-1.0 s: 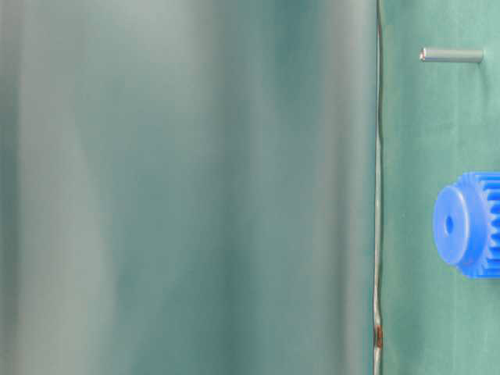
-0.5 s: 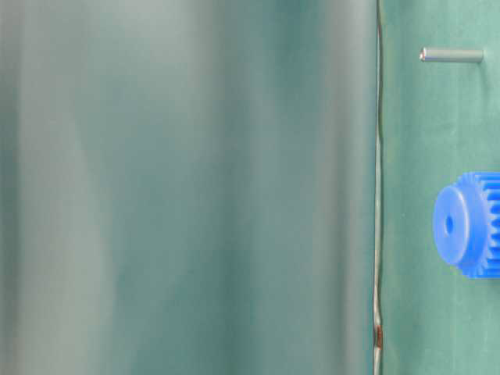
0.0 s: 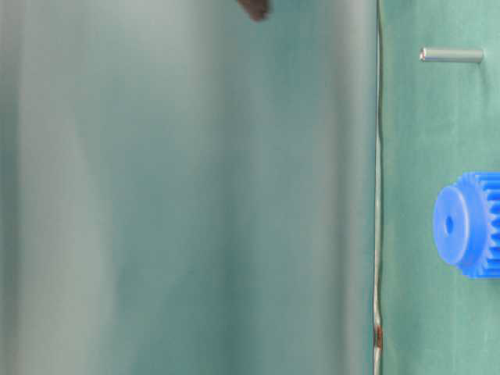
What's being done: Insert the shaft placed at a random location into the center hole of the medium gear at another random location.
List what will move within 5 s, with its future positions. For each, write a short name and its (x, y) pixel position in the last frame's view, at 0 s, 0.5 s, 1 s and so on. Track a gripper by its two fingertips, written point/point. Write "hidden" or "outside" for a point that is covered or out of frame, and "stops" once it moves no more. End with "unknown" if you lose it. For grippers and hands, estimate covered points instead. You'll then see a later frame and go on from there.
silver metal shaft: (452, 55) (452, 55) (452, 55) (452, 55) (450, 54) (433, 54) (379, 55) (370, 60) (375, 103) (381, 193) (390, 228)
black robot gripper: (263, 17)/(256, 19) (385, 47)/(366, 48) (434, 63)/(411, 58) (430, 68)/(411, 63) (423, 66)/(417, 66) (405, 66)/(400, 65) (352, 67)/(347, 66) (344, 74)/(339, 73) (347, 117)/(343, 115) (353, 207)/(349, 205) (361, 242)/(357, 240)

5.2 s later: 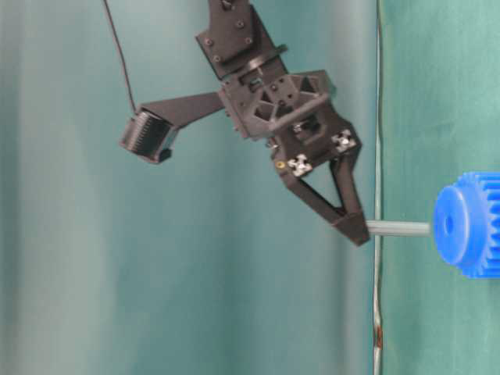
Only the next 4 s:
silver metal shaft: (395, 228) (413, 230) (402, 227) (412, 226) (422, 226) (445, 225) (474, 222) stops
black robot gripper: (365, 242)/(360, 241) (384, 250)/(380, 248) (372, 242)/(367, 241) (382, 242)/(377, 240) (391, 241)/(386, 240) (416, 240)/(411, 238) (445, 237)/(440, 235) stops

